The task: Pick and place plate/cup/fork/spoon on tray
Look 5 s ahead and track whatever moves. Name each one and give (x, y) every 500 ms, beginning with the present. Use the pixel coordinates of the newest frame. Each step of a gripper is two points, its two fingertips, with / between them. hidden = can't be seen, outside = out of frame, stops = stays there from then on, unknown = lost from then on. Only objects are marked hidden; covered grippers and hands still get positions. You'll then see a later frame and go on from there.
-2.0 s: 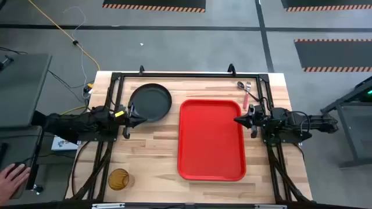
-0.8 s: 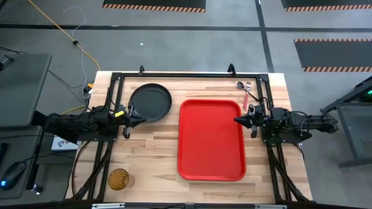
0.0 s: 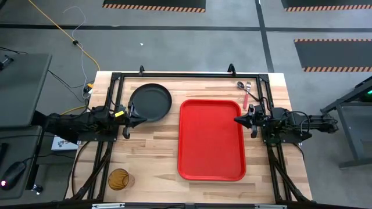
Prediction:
robot's left gripper: (147, 120)/(147, 120) (147, 120)/(147, 120) (147, 120)/(147, 120) (147, 120)/(147, 120) (147, 120)/(147, 120) (147, 117)/(147, 117) (142, 100)/(142, 101) (146, 95)/(150, 100) (147, 99)/(152, 106) (152, 108)/(156, 115) (158, 116)/(162, 123)

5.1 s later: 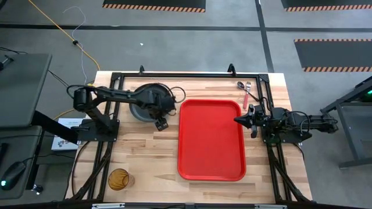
black round plate: (150, 103) (150, 103) (150, 103) (151, 103) (152, 99) (153, 96) (161, 70) (188, 71) (204, 98) (208, 108) (212, 119)
robot's left gripper: (157, 115)/(161, 123) (158, 117)/(162, 124) (159, 117)/(163, 124) (160, 120)/(160, 121) (159, 117)/(159, 118) (159, 110)/(159, 110) (166, 90)/(166, 90) (181, 93)/(181, 94) (192, 116)/(192, 116) (199, 134)/(199, 134) (199, 135)/(199, 136)

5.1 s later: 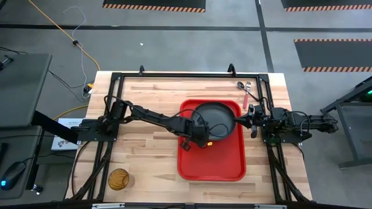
robot's left gripper: (199, 136)/(199, 136) (200, 137)/(200, 137) (201, 136)/(198, 140) (199, 134)/(195, 141) (204, 128)/(201, 137) (207, 119)/(204, 128) (184, 137)/(180, 147) (158, 145)/(154, 157) (131, 158)/(128, 169) (122, 164)/(117, 174) (124, 163)/(120, 173)

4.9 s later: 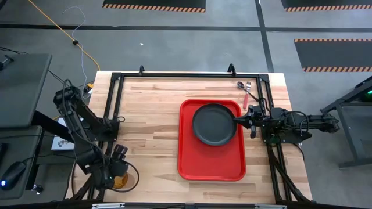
amber translucent cup: (120, 179) (119, 179) (121, 176) (152, 153) (178, 111) (189, 100) stops
robot's left gripper: (124, 164)/(119, 174) (124, 165)/(121, 172) (126, 167)/(126, 167) (152, 141)/(152, 141) (175, 102)/(175, 102) (185, 94)/(185, 94) (183, 97)/(183, 97) (183, 99)/(183, 99) (184, 99)/(185, 99) (183, 97)/(187, 101) (186, 90)/(191, 94)

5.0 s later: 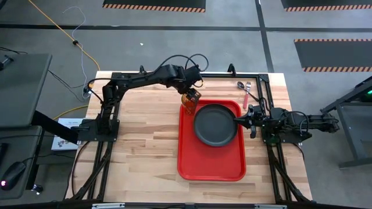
robot's left gripper: (186, 90)/(191, 94) (195, 76)/(201, 81) (209, 68)/(215, 75) (210, 76)/(216, 84) (198, 77)/(205, 85) (173, 81)/(177, 87) (155, 75)/(158, 81) (156, 82)/(157, 90) stops
robot's right gripper: (233, 120)/(233, 120) (233, 120)/(233, 120) (233, 120)/(233, 120) (233, 120)/(233, 120) (233, 120)/(233, 120) (233, 120)/(233, 120) (233, 120)/(233, 120) (233, 120)/(233, 120) (235, 113)/(235, 113) (244, 94)/(244, 94) (247, 91)/(247, 91)

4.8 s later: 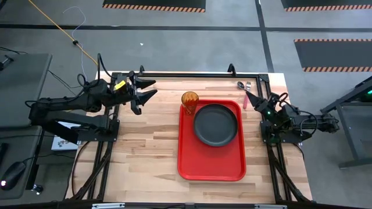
robot's right gripper: (246, 92)/(246, 92) (248, 90)/(248, 91) (246, 90)/(249, 90) (245, 89)/(248, 89) (242, 90)/(246, 90) (242, 91)/(245, 90) (242, 90)/(245, 90) (242, 90)/(245, 90) (241, 86)/(246, 86) (245, 99)/(252, 100) (244, 97)/(250, 98)

